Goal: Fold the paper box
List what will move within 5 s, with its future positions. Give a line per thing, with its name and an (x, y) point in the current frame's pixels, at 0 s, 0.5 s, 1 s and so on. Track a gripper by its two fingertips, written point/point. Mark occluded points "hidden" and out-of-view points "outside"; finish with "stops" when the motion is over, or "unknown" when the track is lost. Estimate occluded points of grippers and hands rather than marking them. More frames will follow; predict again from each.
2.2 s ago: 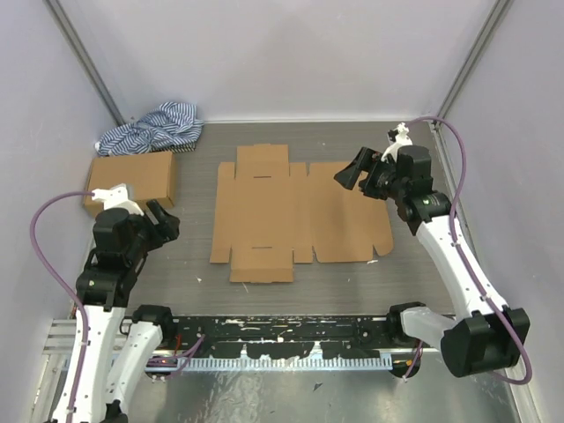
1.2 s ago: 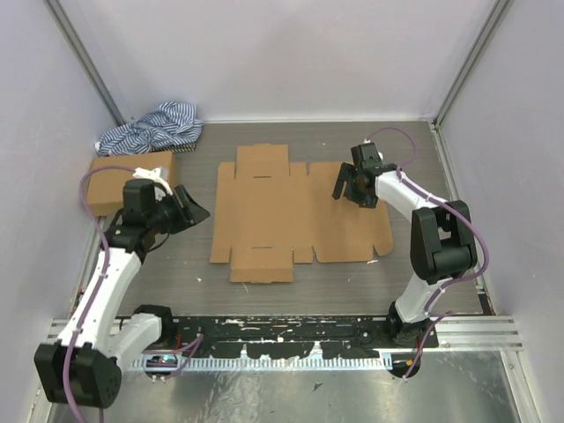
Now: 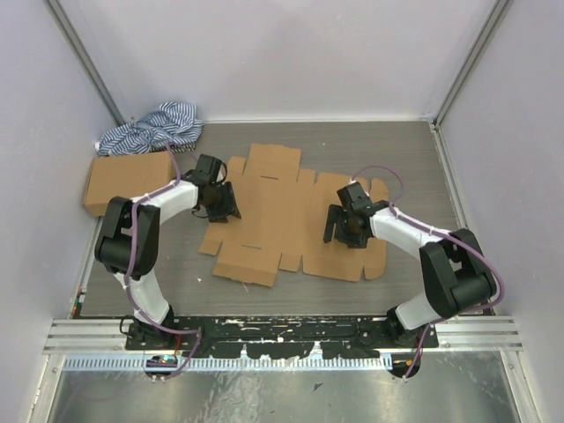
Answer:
robot's left gripper: (227, 220)/(239, 216) (236, 202)/(247, 198) (247, 212)/(258, 209) (250, 220)/(260, 217) (254, 207)/(264, 205) (227, 188)/(242, 182) (201, 197)/(215, 191) (196, 197)/(210, 190) (203, 187)/(212, 183) (209, 181)/(213, 179) (215, 175)/(215, 175)
robot's right gripper: (325, 241)/(347, 246) (312, 253)/(336, 255) (332, 214)/(355, 219) (330, 224)/(353, 229) (305, 253)/(328, 252) (293, 249)/(317, 248) (321, 204)/(347, 208) (320, 204)/(345, 207) stops

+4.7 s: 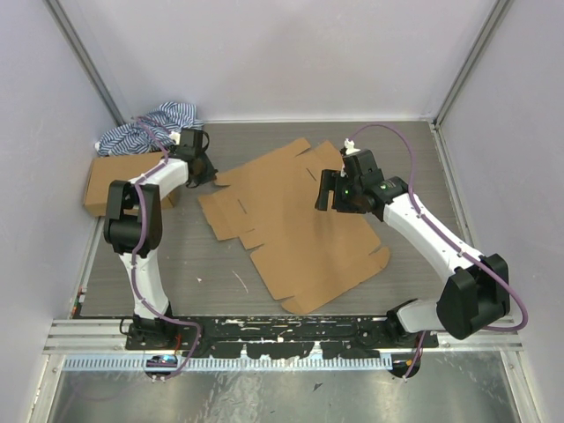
flat brown cardboard box blank: (293, 223) (291, 219) (290, 223) (286, 235) (280, 239) (277, 237) (280, 237) (280, 234) (272, 226) (265, 221) (257, 216)
robot's left gripper: (213, 177)/(213, 177) (215, 171)/(215, 171) (221, 162)/(221, 162) (220, 173)/(220, 173) (212, 166)/(212, 166) (211, 166)/(211, 166) (209, 166)/(209, 166) (197, 143)/(211, 144) (242, 148)/(256, 156) (199, 166)/(219, 167) (189, 184)/(210, 184)
robot's right gripper: (317, 206)/(342, 208) (316, 197)/(341, 199) (320, 159)/(341, 158) (323, 126)/(344, 120) (316, 149)/(333, 143) (317, 150)/(322, 148) (313, 164)/(313, 164) (314, 147)/(314, 147) (302, 157)/(302, 157) (305, 157)/(305, 157) (307, 163)/(307, 163)

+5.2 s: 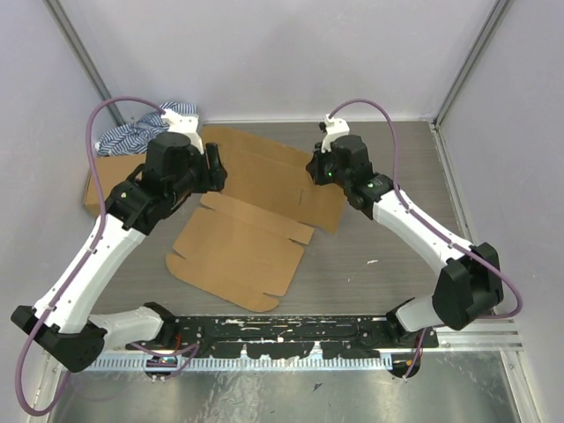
flat brown cardboard box blank: (252, 214) (252, 219) (250, 224) (245, 225) (234, 223) (236, 223) (237, 224) (238, 223) (253, 226) (267, 230) (267, 230)
robot's left gripper: (205, 172)/(226, 172) (224, 161)/(245, 162) (230, 159)/(256, 162) (228, 144)/(258, 152) (224, 147)/(252, 164) (202, 184)/(233, 190) (203, 234)/(214, 233) (205, 252)/(214, 251) (255, 256)/(264, 257) (254, 248)/(273, 249) (195, 234)/(220, 225)
robot's right gripper: (308, 167)/(308, 167) (304, 172)/(304, 172) (296, 175)/(296, 175) (294, 176)/(294, 176) (293, 179)/(293, 179) (316, 155)/(330, 151) (271, 206)/(271, 206) (281, 223)/(281, 223) (294, 198)/(294, 198) (299, 193)/(307, 195) (310, 198)/(333, 205)

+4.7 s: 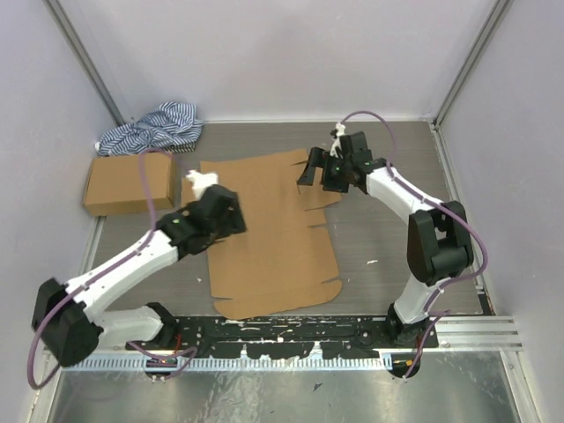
robot's left gripper: (216, 227)/(242, 221) (199, 239)/(223, 231) (197, 237)/(221, 229) (197, 240)/(220, 233) (204, 236)/(223, 230) (211, 235)/(219, 232) (216, 231)/(221, 229) (220, 232)/(220, 232) stops
robot's right gripper: (300, 183)/(323, 188) (309, 206)/(332, 212) (303, 212)/(327, 217) stops

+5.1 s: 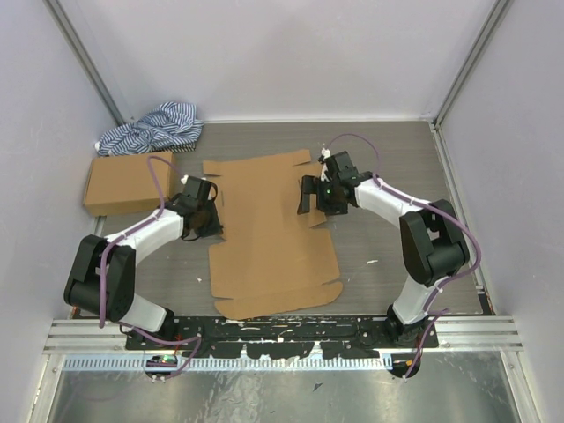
robot's left gripper: (221, 231)/(221, 231) (221, 231)/(221, 231) (223, 231)/(223, 231) (222, 231)/(222, 231) (223, 231)/(223, 231) (222, 230)/(222, 230) (223, 231)/(223, 231) (223, 233)/(225, 232) (224, 229)/(233, 226) (233, 227)/(239, 225) (234, 227)/(240, 225)
robot's right gripper: (298, 213)/(323, 214) (275, 212)/(299, 211) (269, 226)/(293, 225) (313, 193)/(339, 199) (308, 211)/(332, 215) (299, 215)/(323, 216) (279, 215)/(302, 214) (275, 216)/(298, 216) stops

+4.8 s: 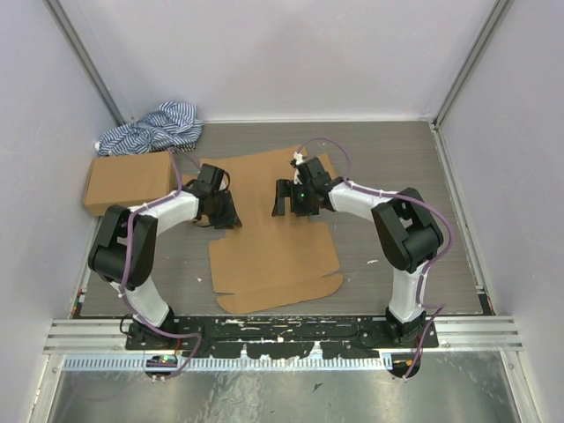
flat brown cardboard box blank: (267, 226) (268, 227) (268, 228) (268, 228) (268, 228) (268, 228) (268, 228) (269, 228) (270, 230) (273, 242) (267, 246)
robot's left gripper: (234, 227)/(240, 225) (233, 228)/(248, 224) (207, 177)/(227, 171) (203, 155)/(221, 149) (190, 164)/(207, 159) (194, 172)/(209, 168) (197, 172)/(214, 167) (204, 171)/(214, 167) (212, 163)/(212, 163) (216, 175)/(216, 175) (208, 170)/(208, 170)
robot's right gripper: (273, 216)/(296, 216) (273, 216)/(296, 216) (280, 215)/(305, 214) (303, 192)/(332, 187) (314, 206)/(343, 200) (312, 209)/(341, 203) (311, 210)/(340, 204) (310, 211)/(338, 205) (309, 210)/(337, 205) (313, 167)/(339, 165) (311, 160)/(331, 156)

